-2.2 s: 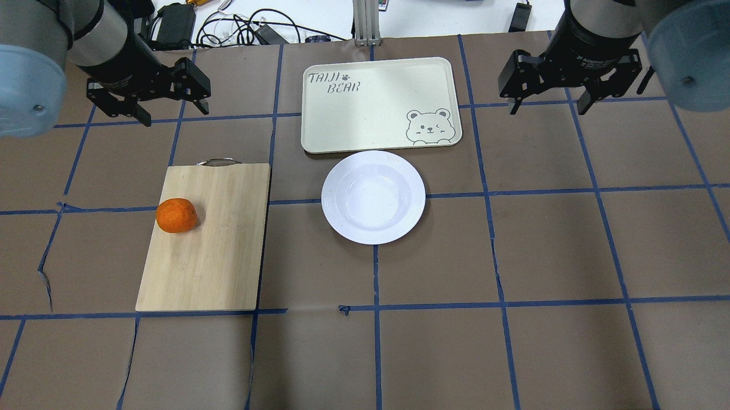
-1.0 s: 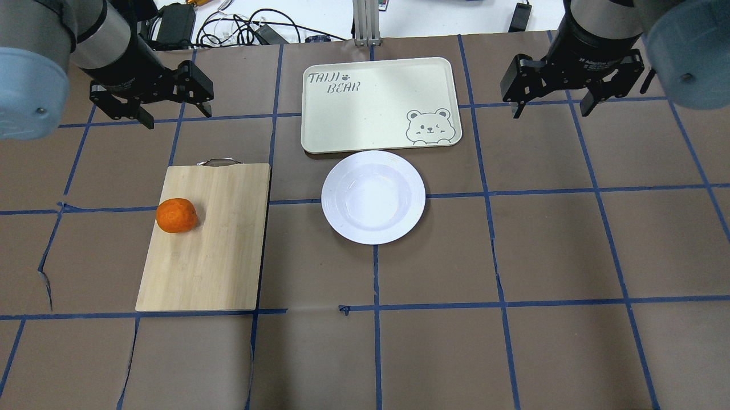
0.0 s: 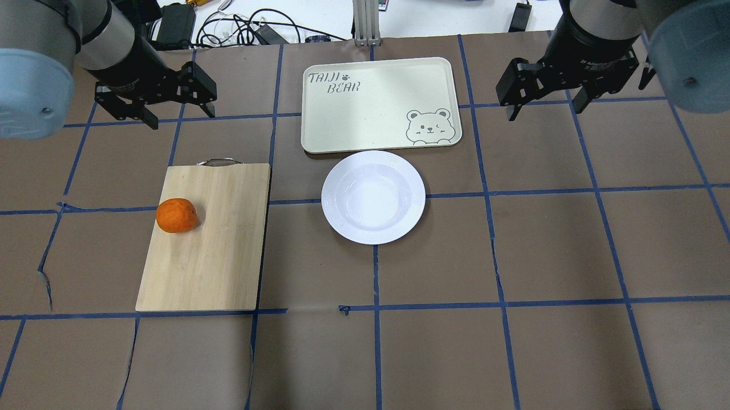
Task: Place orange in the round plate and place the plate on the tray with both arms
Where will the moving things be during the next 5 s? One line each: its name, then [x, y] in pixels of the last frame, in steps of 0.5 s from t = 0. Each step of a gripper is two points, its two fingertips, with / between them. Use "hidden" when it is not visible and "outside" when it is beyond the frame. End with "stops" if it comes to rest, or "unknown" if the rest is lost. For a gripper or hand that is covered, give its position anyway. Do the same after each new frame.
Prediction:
robot's left gripper: [158, 124]/[210, 113] [159, 125]/[211, 113] [159, 127]/[210, 116] [160, 137]/[213, 129] [153, 147]/[206, 144] [126, 156]/[182, 158] [115, 169]/[166, 168] [118, 191]/[165, 187] [133, 198]/[176, 191] [144, 206]/[185, 199] [158, 212]/[195, 204]
robot's right gripper: [513, 115]/[574, 108] [517, 115]/[579, 108] [520, 116]/[582, 109] [519, 117]/[581, 109] [519, 117]/[581, 109] [519, 117]/[580, 110] [519, 120]/[580, 113] [519, 121]/[581, 114] [519, 121]/[580, 114] [518, 130]/[578, 122] [518, 138]/[577, 130]

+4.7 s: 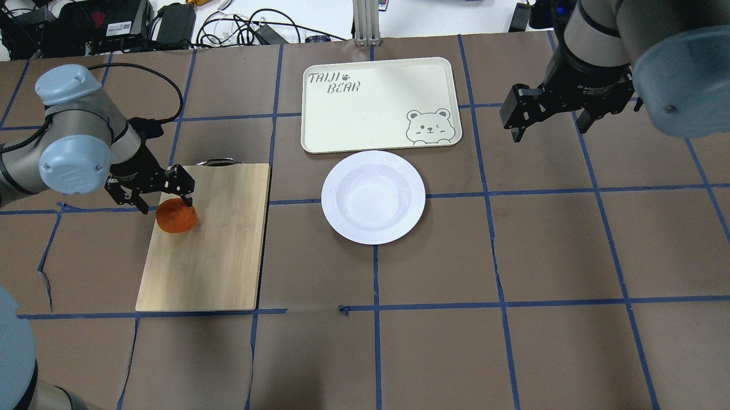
orange: [176, 215] [176, 215] [183, 190] [214, 159] [294, 160] [350, 170] [378, 192] [370, 197] [368, 205] stops
robot's left gripper: [148, 210]/[188, 202] [160, 212]/[196, 204] [169, 189]/[199, 181] [224, 157]/[253, 144] [308, 163]/[334, 146] [345, 178]/[373, 160] [339, 166]/[375, 143] [262, 131]/[305, 116] [185, 127]/[234, 113] [168, 127]/[222, 115] [162, 120]/[217, 108]
robot's right gripper: [518, 136]/[578, 128] [518, 137]/[577, 129] [518, 136]/[577, 128] [517, 128]/[576, 120] [515, 109]/[575, 101] [516, 111]/[575, 101] [514, 114]/[572, 104] [482, 142]/[532, 137] [433, 168]/[474, 171] [407, 185]/[445, 192] [399, 199]/[435, 206]

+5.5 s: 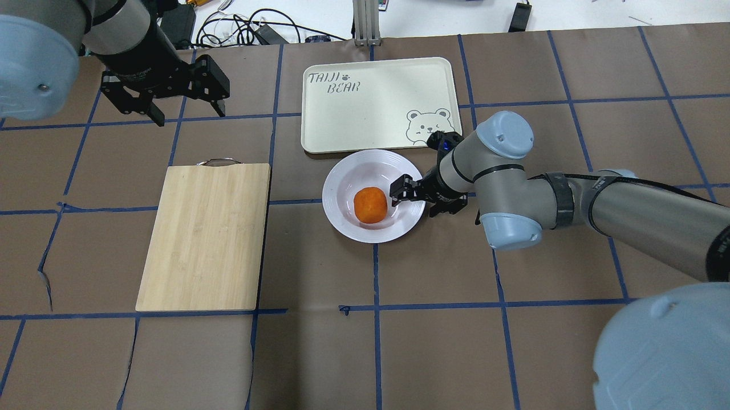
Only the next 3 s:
orange: [370, 205] [370, 203] [358, 184] [363, 117] [367, 95] stops
white round plate: [374, 196] [375, 194] [373, 179] [372, 129] [375, 108] [379, 102] [381, 99]
robot's right gripper: [396, 202]/[428, 213] [400, 205]/[418, 212] [403, 178]/[405, 180] [401, 134]/[404, 136] [406, 100]/[408, 102] [414, 89]/[433, 101] [462, 73]/[501, 82]

